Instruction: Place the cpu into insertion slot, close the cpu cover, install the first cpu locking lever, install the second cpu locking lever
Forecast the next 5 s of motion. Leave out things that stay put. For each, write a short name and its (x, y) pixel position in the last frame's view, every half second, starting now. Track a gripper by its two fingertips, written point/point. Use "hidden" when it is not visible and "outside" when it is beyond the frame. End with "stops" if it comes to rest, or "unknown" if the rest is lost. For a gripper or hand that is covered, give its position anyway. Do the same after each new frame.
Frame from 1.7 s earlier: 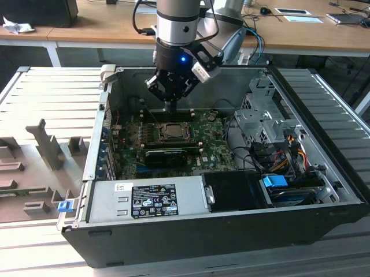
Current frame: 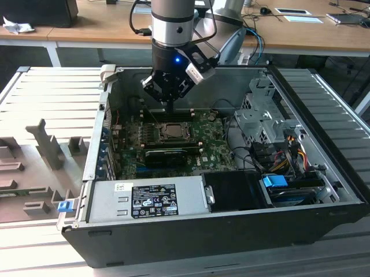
gripper: (170, 117)/(169, 117) (167, 117)/(167, 117) (166, 117)/(166, 117) (165, 117)/(165, 117) (163, 118)/(163, 118) (162, 118)/(161, 118) (162, 119)/(161, 119) (158, 121)/(157, 121) (151, 121)/(151, 121) (147, 122)/(147, 122) (145, 122)/(144, 122)

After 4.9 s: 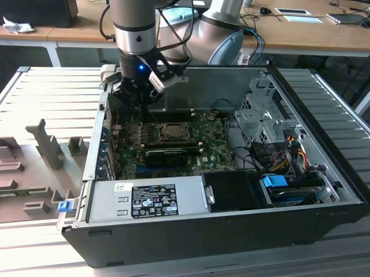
gripper: (145, 122)/(144, 122) (145, 122)/(144, 122) (145, 122)/(145, 122) (145, 121)/(145, 121) (144, 119)/(143, 119) (142, 119)/(142, 119) (142, 117)/(142, 117) (143, 115)/(143, 115) (148, 115)/(148, 115) (149, 115)/(149, 115) (153, 115)/(152, 115)

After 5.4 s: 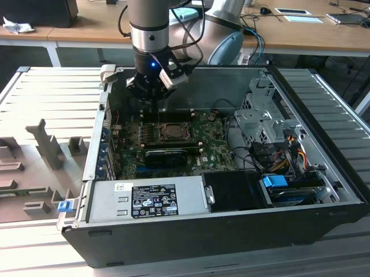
metal CPU locking lever: (158, 114) (166, 116) (171, 118) (171, 118) (171, 118) (171, 119) (171, 119) stops
gripper: (156, 115)/(156, 115) (165, 115)/(165, 115) (168, 113)/(168, 114) (170, 117)/(170, 117) (172, 118)/(171, 118) (173, 118)/(173, 119) (174, 119)/(174, 119) (177, 119)/(176, 119) (178, 120)/(178, 120) stops

